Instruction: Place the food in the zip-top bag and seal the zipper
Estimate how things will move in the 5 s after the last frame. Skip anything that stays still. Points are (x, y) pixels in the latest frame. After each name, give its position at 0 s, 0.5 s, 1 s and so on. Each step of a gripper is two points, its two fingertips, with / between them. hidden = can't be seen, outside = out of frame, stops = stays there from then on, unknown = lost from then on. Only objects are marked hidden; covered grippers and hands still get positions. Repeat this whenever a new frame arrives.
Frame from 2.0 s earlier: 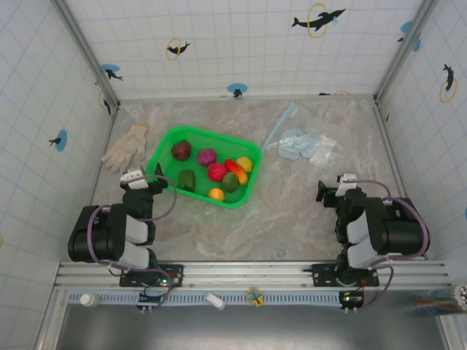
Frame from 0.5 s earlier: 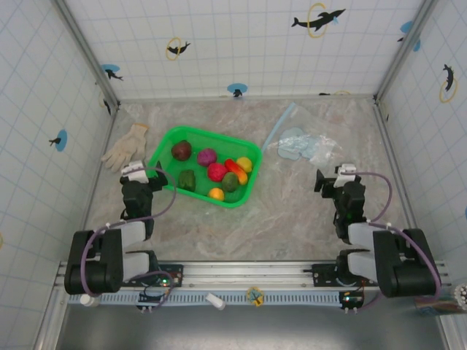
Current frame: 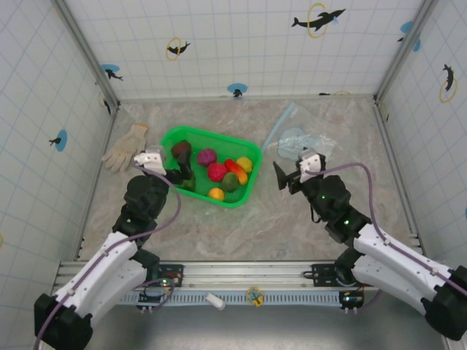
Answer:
green plastic basket: (204, 166) (204, 166) (205, 163) (205, 160) (203, 151) (200, 143) stops
clear zip-top bag: (301, 142) (301, 142) (301, 142) (301, 142) (300, 142) (300, 142) (305, 144) (306, 154) (308, 162) stops
bright red round fruit: (217, 172) (217, 172) (218, 170) (219, 168) (220, 159) (218, 149) stops
purple onion: (207, 157) (207, 157) (207, 155) (207, 154) (205, 144) (201, 135) stops
dark maroon fruit: (181, 150) (181, 150) (181, 149) (180, 148) (178, 141) (174, 134) stops
green bell pepper: (187, 182) (187, 182) (187, 179) (188, 177) (188, 167) (188, 159) stops
dark green avocado: (230, 182) (230, 182) (231, 180) (232, 177) (234, 167) (236, 157) stops
small orange: (216, 195) (216, 195) hidden hidden hidden (217, 163) stops
red-orange mango: (236, 171) (236, 171) (237, 169) (237, 166) (235, 155) (231, 142) stops
yellow lemon: (244, 165) (244, 165) (244, 162) (244, 160) (241, 148) (237, 136) stops
robot's left gripper: (160, 147)/(187, 149) (170, 183)/(194, 177) (195, 227)/(210, 225) (225, 220)/(241, 221) (230, 182)/(246, 178) (218, 183)/(234, 183) (198, 188)/(217, 190) (197, 185)/(216, 187) (193, 183)/(213, 184) (189, 183)/(210, 184) (187, 182)/(208, 183)
robot's right gripper: (275, 162)/(303, 149) (290, 156)/(314, 151) (271, 176)/(288, 174) (287, 157)/(305, 159) (279, 115)/(299, 119) (272, 122)/(289, 124) (269, 143)/(277, 142) (278, 179)/(278, 179) (281, 180)/(293, 176) (273, 171)/(286, 165) (282, 169)/(283, 168)

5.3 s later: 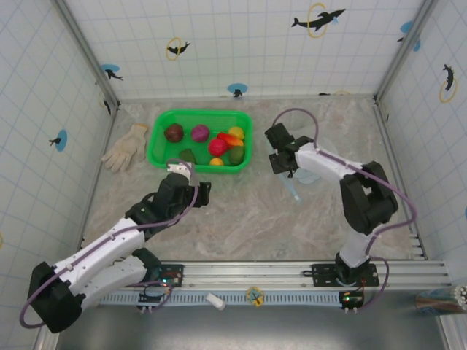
clear zip-top bag: (311, 158) (299, 161) (293, 161) (292, 163) (290, 165) (291, 167) (293, 166) (290, 159) (291, 157) (294, 156) (297, 155)
robot's left gripper: (189, 183)/(209, 184) (228, 177)/(244, 176) (256, 173)/(267, 170) (266, 167)/(266, 167) (265, 166)/(265, 166) (268, 168)/(268, 168) (269, 167)/(269, 167) (262, 167)/(262, 167) (244, 165)/(248, 165) (216, 137)/(233, 136) (207, 130)/(226, 126)
robot's right gripper: (284, 163)/(284, 163) (281, 162)/(281, 162) (276, 160)/(276, 160) (279, 162)/(284, 161) (268, 161)/(276, 159) (263, 161)/(272, 159) (271, 161)/(276, 159) (282, 152)/(282, 152) (298, 136)/(299, 136) (299, 140)/(299, 140) (293, 145)/(294, 145)

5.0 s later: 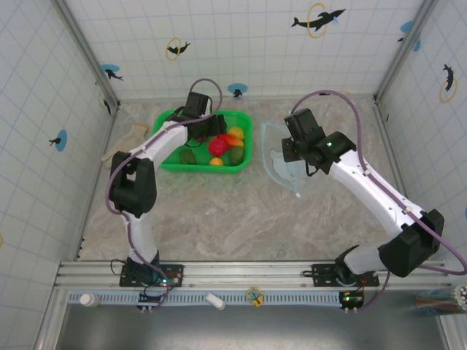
clear zip-top bag: (297, 155) (297, 160) (296, 161) (293, 159) (287, 160) (285, 160) (288, 161) (299, 167) stops
bright red round fruit: (217, 147) (217, 147) (212, 144) (239, 152) (266, 161) (277, 159) (305, 166) hidden hidden hidden hidden
purple onion: (200, 133) hidden hidden hidden (200, 133) (200, 133) (200, 133) hidden hidden hidden (212, 139)
robot's left gripper: (207, 130)/(226, 127) (209, 150)/(226, 147) (205, 147)/(220, 144) (237, 139)/(252, 141) (260, 161)/(274, 162) (271, 157)/(289, 158) (269, 155)/(287, 157) (209, 129)/(227, 124) (189, 126)/(210, 121) (192, 132)/(208, 129) (190, 134)/(206, 132)
robot's right gripper: (293, 145)/(294, 145) (291, 150)/(292, 150) (290, 151)/(290, 151) (286, 147)/(286, 147) (283, 150)/(284, 150) (286, 150)/(287, 150) (289, 149)/(290, 149) (295, 154)/(296, 154) (291, 156)/(292, 156) stops

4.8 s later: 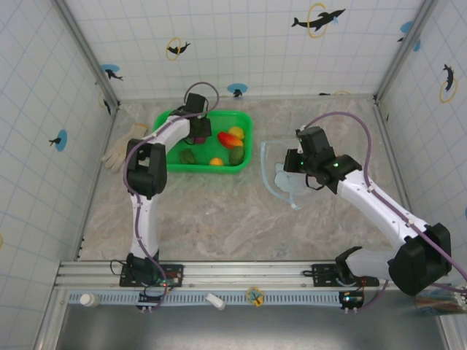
clear zip-top bag: (298, 168) (293, 168) stops
purple onion: (200, 134) (229, 146) (258, 157) (273, 167) (282, 174) (289, 172) stops
dark maroon fruit: hidden hidden (174, 133) (174, 133) (174, 133) (174, 133) hidden (174, 133) (176, 133) (180, 133) (195, 121)
robot's left gripper: (191, 133)/(207, 131) (197, 125)/(213, 121) (250, 151)/(263, 151) (276, 177)/(288, 177) (277, 174)/(293, 175) (249, 145)/(266, 148) (197, 134)/(217, 128) (164, 128)/(184, 121) (166, 132)/(184, 125) (172, 137)/(187, 132) (180, 124)/(195, 117)

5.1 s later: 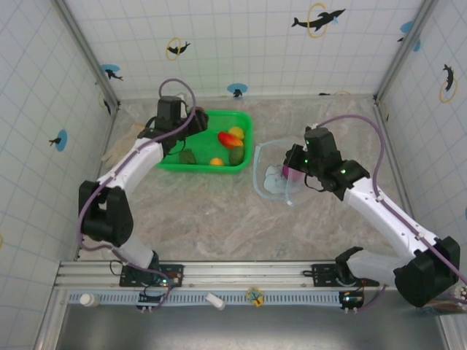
clear zip-top bag: (290, 168) (285, 168) (279, 169) (273, 170) (276, 171) (276, 170) (279, 170) (281, 169) stops
purple onion: (292, 172) (287, 175) (281, 178) (276, 181) (277, 184) (279, 183) (281, 183) stops
dark maroon fruit: (198, 118) (224, 143) (251, 168) (277, 192) (291, 199) (294, 198) (297, 197) stops
green bell pepper: (188, 157) (188, 157) (188, 157) (188, 157) (188, 157) hidden (188, 157) (188, 158) (189, 152) (192, 136) (228, 137)
robot's left gripper: (191, 123)/(207, 118) (233, 141)/(247, 142) (259, 169)/(272, 172) (263, 178)/(281, 182) (259, 165)/(276, 170) (216, 135)/(235, 134) (180, 154)/(202, 144) (176, 158)/(197, 147) (184, 154)/(194, 148) (184, 142)/(193, 137) (219, 111)/(227, 107)
robot's right gripper: (287, 153)/(288, 154) (284, 146)/(285, 146) (281, 147)/(281, 148) (281, 147)/(282, 148) (287, 148)/(287, 148) (294, 146)/(294, 146) (297, 150)/(297, 150) (302, 149)/(303, 150) (305, 152)/(306, 152) stops

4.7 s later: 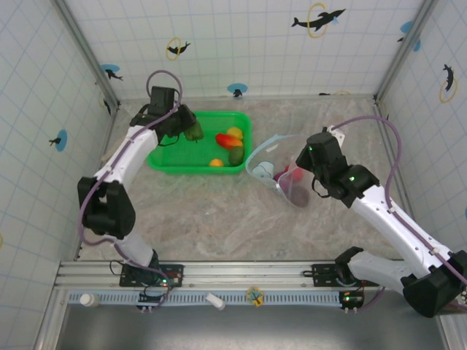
dark maroon fruit: (298, 196) (298, 197) (298, 198) (296, 199) (290, 203) stops
green bell pepper: (193, 130) (252, 141) (266, 160) (273, 170) (280, 190) stops
dark green avocado: (236, 156) (236, 156) (236, 156) hidden hidden (236, 156) (236, 156) (236, 156) (235, 156) (231, 135) (231, 126)
robot's left gripper: (186, 123)/(195, 117) (248, 130)/(255, 127) (266, 149)/(273, 148) (273, 155)/(282, 153) (272, 151)/(288, 149) (250, 130)/(264, 131) (214, 149)/(232, 144) (222, 151)/(239, 148) (229, 158)/(241, 156) (222, 143)/(234, 141) (226, 130)/(237, 128)
robot's right gripper: (308, 150)/(309, 151) (307, 151)/(307, 151) (301, 153)/(301, 153) (291, 149)/(291, 149) (292, 148)/(293, 148) (301, 149)/(302, 149) (303, 149)/(303, 149) stops

